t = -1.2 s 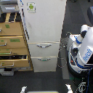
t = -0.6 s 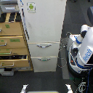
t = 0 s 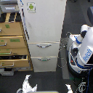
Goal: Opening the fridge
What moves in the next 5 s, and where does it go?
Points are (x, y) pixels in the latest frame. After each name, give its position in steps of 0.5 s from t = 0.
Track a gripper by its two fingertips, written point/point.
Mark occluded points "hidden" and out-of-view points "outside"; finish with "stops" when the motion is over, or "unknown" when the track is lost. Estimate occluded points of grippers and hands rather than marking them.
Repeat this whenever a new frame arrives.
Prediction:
robot's right gripper: (31, 76)/(36, 83) (33, 66)/(38, 73) (34, 58)/(40, 64) (32, 47)/(39, 50) (30, 40)/(37, 42) (29, 34)/(36, 35) (26, 29)/(33, 30) (23, 25)/(30, 26) (21, 25)/(28, 26) (23, 27)/(28, 27) (25, 27)/(28, 27)

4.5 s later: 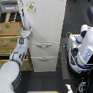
white fridge door: (43, 20) (43, 20) (43, 20) (43, 20) (42, 22) (42, 27) (50, 33) (59, 37) (68, 37) (74, 36) (77, 34)
robot's right gripper: (23, 27)/(28, 27) (25, 27)/(28, 27) (25, 28)/(27, 28) (25, 28)/(26, 29) (25, 32)/(27, 33) (24, 45)/(25, 46) (17, 52)/(17, 54) (21, 72)/(22, 81) (32, 65)/(34, 79) (53, 60)/(56, 74) (78, 59)/(82, 73)

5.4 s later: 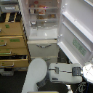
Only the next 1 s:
robot's right gripper: outside outside (66, 56)/(67, 67)

